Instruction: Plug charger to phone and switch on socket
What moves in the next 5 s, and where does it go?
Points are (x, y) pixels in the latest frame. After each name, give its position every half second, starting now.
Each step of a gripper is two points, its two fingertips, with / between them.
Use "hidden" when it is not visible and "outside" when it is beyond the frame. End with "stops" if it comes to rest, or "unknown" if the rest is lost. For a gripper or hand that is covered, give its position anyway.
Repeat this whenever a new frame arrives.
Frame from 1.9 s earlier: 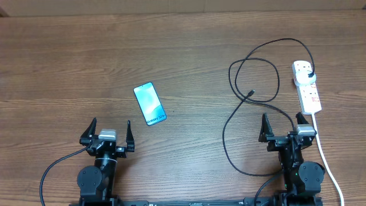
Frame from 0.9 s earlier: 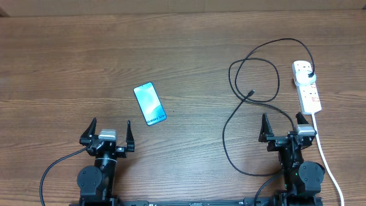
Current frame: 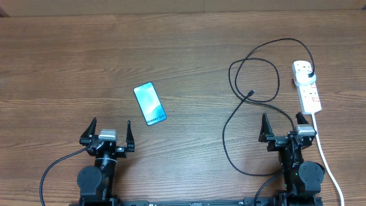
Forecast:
robot's left gripper: (96, 120)/(128, 122) (96, 120)/(128, 122) (96, 120)/(128, 122) (93, 121)/(125, 122) (105, 125)/(135, 129) (97, 122)/(130, 126) (91, 114)/(126, 116) (105, 104)/(137, 106) (125, 102)/(155, 107) (132, 106)/(160, 110) (133, 112)/(161, 109)

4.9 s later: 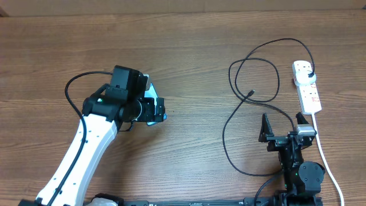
robot's left gripper: (135, 110)/(163, 111) (132, 113)/(159, 105) (136, 108)/(161, 100) (137, 100)/(163, 91) (136, 103)/(162, 95) (136, 105)/(162, 97) (136, 105)/(162, 97) (136, 101)/(161, 93) (139, 104)/(164, 93) (139, 106)/(163, 96) (136, 106)/(160, 97)

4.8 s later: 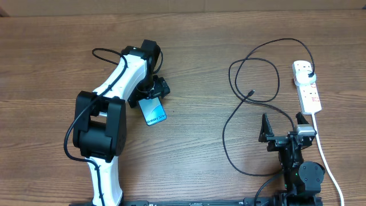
blue-screen smartphone: (150, 104) (150, 104) (150, 104) (150, 104) (150, 104) (150, 104) (150, 104) (150, 105) (150, 102) (156, 106) (164, 108)
robot's left gripper: (138, 106)/(162, 97) (133, 104)/(157, 96) (135, 102)/(159, 93) (137, 106)/(160, 96) (139, 111)/(161, 100) (140, 108)/(159, 100) (141, 108)/(158, 100) (141, 111)/(159, 103) (141, 106)/(159, 98) (147, 111)/(166, 103) (159, 112)/(177, 102)

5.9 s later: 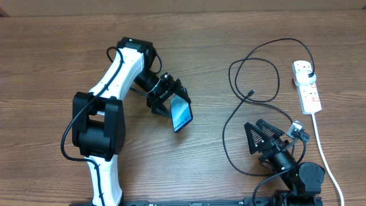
robot's right gripper: (247, 124)/(258, 121) (238, 136)/(242, 131) (238, 136)/(240, 135) (253, 122)/(262, 131) (228, 116)/(242, 127) (189, 121)/(209, 130) (177, 113)/(197, 124) (173, 110)/(192, 121) (174, 108)/(190, 118) (178, 109)/(185, 114) (181, 111)/(183, 113)

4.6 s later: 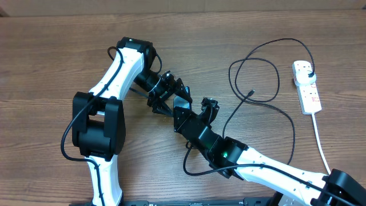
blue-screen smartphone: (182, 109) (182, 109) (185, 111) (206, 114) (224, 111) (227, 108) (229, 108) (230, 112) (221, 109) (212, 109) (232, 114)
robot's left gripper: (176, 114)/(191, 101) (175, 114)/(190, 101) (173, 116)/(193, 99) (165, 117)/(188, 104) (160, 114)/(184, 103) (162, 108)/(185, 98) (153, 95)/(179, 92) (121, 119)/(153, 116) (173, 120)/(186, 108) (181, 122)/(185, 105) (164, 120)/(161, 106)
robot's right gripper: (178, 109)/(184, 114) (181, 112)/(183, 113) (183, 115)/(184, 116) (207, 120)/(207, 120) (227, 114)/(227, 114) (227, 113)/(227, 113) (229, 112)/(229, 112) (231, 116)/(231, 116) (225, 111)/(225, 112) (212, 114)/(212, 114) (225, 116)/(225, 116)

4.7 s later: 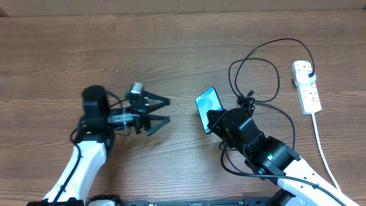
blue-screen smartphone: (210, 110) (246, 116) (224, 110) (204, 106) (193, 110) (183, 113) (176, 119) (174, 121) (172, 122) stops
robot's left gripper: (169, 119)/(168, 101) (164, 121)/(161, 108) (164, 131)/(161, 122) (160, 124)/(159, 114) (154, 115)/(155, 100) (165, 119)/(165, 100) (167, 118)/(166, 102) (167, 117)/(166, 105) (167, 116)/(166, 107) (170, 114)/(170, 110) (171, 113)/(171, 112)
robot's right gripper: (211, 114)/(211, 114) (246, 121)/(246, 121) (233, 114)/(233, 114) (199, 111)/(199, 111) (189, 114)/(189, 114) (185, 116)/(185, 116) (178, 124)/(178, 124) (177, 125)/(177, 125) (175, 126)/(175, 126) (175, 126)/(175, 126) (175, 124)/(176, 129)

